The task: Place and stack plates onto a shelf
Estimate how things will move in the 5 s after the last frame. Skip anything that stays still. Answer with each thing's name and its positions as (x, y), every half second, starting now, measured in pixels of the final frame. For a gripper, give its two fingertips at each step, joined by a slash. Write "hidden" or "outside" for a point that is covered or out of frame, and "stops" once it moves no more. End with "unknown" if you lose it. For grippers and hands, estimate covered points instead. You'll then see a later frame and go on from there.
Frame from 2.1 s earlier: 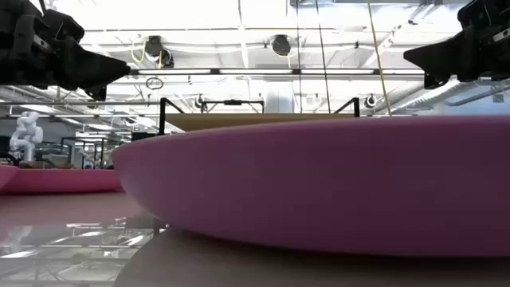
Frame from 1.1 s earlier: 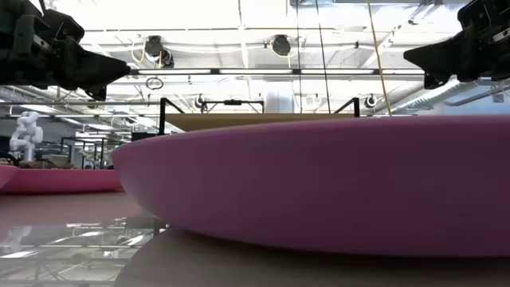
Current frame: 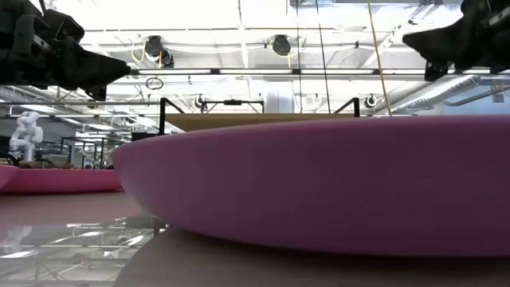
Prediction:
black plate: hidden hidden hidden hidden hidden hidden hidden (343, 29) (335, 45) (320, 72) (305, 98)
robot's right gripper: (401, 40)/(401, 40) outside outside (418, 41)/(406, 53) (454, 138)/(438, 148) (452, 162)/(438, 170) (444, 170)/(443, 170) (384, 32)/(384, 32) outside (301, 76)/(301, 76) (298, 100)/(298, 100)

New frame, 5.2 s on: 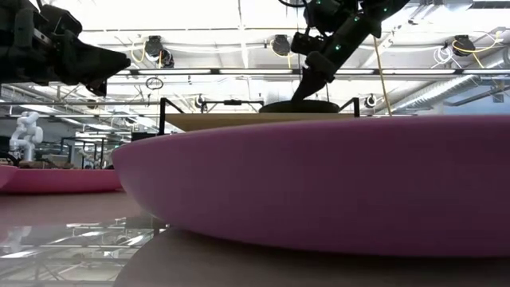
black plate: (300, 109) (300, 109) (300, 109) (300, 109) (300, 109) (300, 109) (300, 109) (307, 109) (316, 108) stops
pink plate: (61, 181) (61, 181) (61, 181) (61, 181) (60, 180) (59, 174) (58, 167) (92, 149) (148, 106) (206, 22) (297, 35)
wooden shelf with black frame: (260, 141) (260, 141) (260, 141) (260, 141) (260, 141) (260, 141) (260, 141) (268, 141) (279, 140) stops
robot's left gripper: (130, 62)/(126, 58) (130, 62)/(126, 58) (130, 55)/(126, 50) (140, 84)/(139, 81) (130, 138)/(122, 138) (139, 165)/(120, 169) (132, 185)/(116, 187) (127, 177)/(127, 177) (175, 96)/(174, 96) (226, 25)/(226, 25) (273, 50)/(273, 50)
robot's right gripper: (295, 98)/(295, 98) (291, 88)/(292, 90) (306, 9)/(305, 17) outside outside outside/(323, 5) outside/(321, 9) outside outside outside outside

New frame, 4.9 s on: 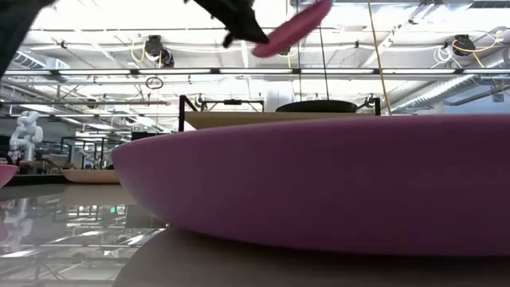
black plate: (316, 108) (316, 108) (316, 108) (316, 108) (316, 108) (314, 108) (307, 108) stops
pink plate: (292, 28) (306, 61) (307, 81) (309, 94) (316, 102) (314, 102) (307, 102) stops
wooden shelf with black frame: (279, 140) (279, 140) (279, 140) (279, 140) (279, 140) (278, 140) (270, 141) (269, 141) stops
robot's left gripper: (269, 44)/(269, 44) (277, 83)/(278, 82) (281, 83)/(282, 82) (279, 85)/(283, 82) (244, 82)/(247, 80) (200, 118)/(200, 118) (190, 106)/(190, 106) (210, 40)/(211, 37) (210, 34)/(210, 30) (204, 37)/(204, 32) (204, 26)/(204, 19)
robot's right gripper: outside outside outside outside outside outside outside (379, 17)/(374, 24) (395, 92)/(393, 90) (396, 133)/(395, 127) (366, 134)/(366, 129)

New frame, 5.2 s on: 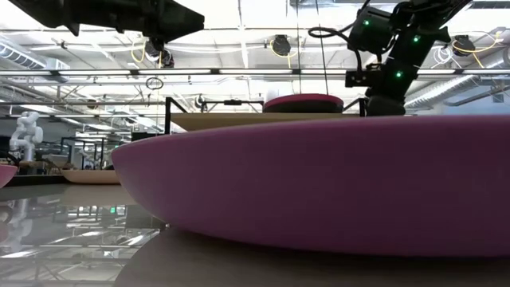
black plate: hidden hidden hidden hidden hidden hidden hidden hidden (363, 82) (323, 74) (293, 79)
wooden shelf with black frame: (265, 141) (254, 141) stops
robot's left gripper: (204, 25)/(205, 19) (204, 21)/(204, 15) (203, 16)/(203, 9) (178, 16)/(176, 7) (173, 12)/(171, 3) stops
robot's right gripper: (362, 133)/(363, 129) (348, 127)/(350, 124) (395, 144)/(393, 140) (392, 151)/(392, 147) (393, 166)/(395, 162) (395, 174)/(398, 170) (395, 181)/(397, 179) (387, 161)/(387, 161) (374, 97)/(374, 97) (316, 43)/(316, 43) (292, 75)/(292, 75)

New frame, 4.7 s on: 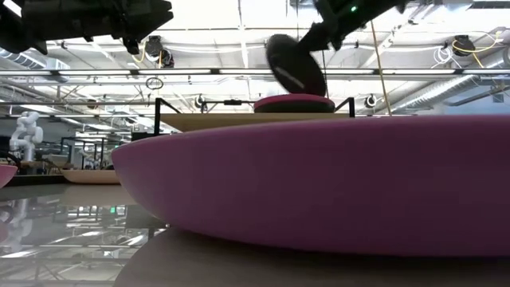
black plate: (296, 69) (290, 85) (292, 91) (293, 96) stops
beige plate: (102, 176) (102, 176) (102, 176) (102, 176) (102, 176) (102, 176) (104, 176) (108, 177) (110, 177) (112, 175) (117, 173)
robot's left gripper: (173, 14)/(171, 5) (174, 15)/(172, 6) (175, 32)/(175, 24) (155, 91)/(160, 90) (125, 141)/(130, 144) (112, 167)/(114, 173) (109, 179)/(110, 183) (104, 175)/(104, 175) (116, 152)/(116, 152) (115, 163)/(116, 166) (115, 176)/(115, 182)
robot's right gripper: (298, 53)/(298, 53) (292, 76)/(292, 76) (298, 59)/(300, 61) outside outside outside stops

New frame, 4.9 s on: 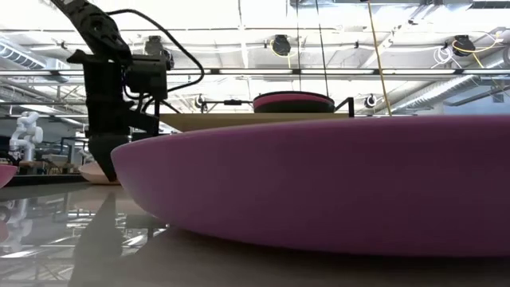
beige plate: (116, 172) (121, 176) (121, 176) (121, 176) (122, 175) (127, 170) (131, 176) stops
robot's left gripper: (113, 176)/(113, 182) (114, 179)/(114, 180) (114, 167)/(114, 167) (119, 163)/(119, 167) (120, 173)/(120, 178) (119, 177)/(118, 182) (113, 179)/(113, 180) (114, 157)/(114, 157) (156, 131)/(156, 131) (138, 139)/(138, 139) (162, 124)/(162, 124)

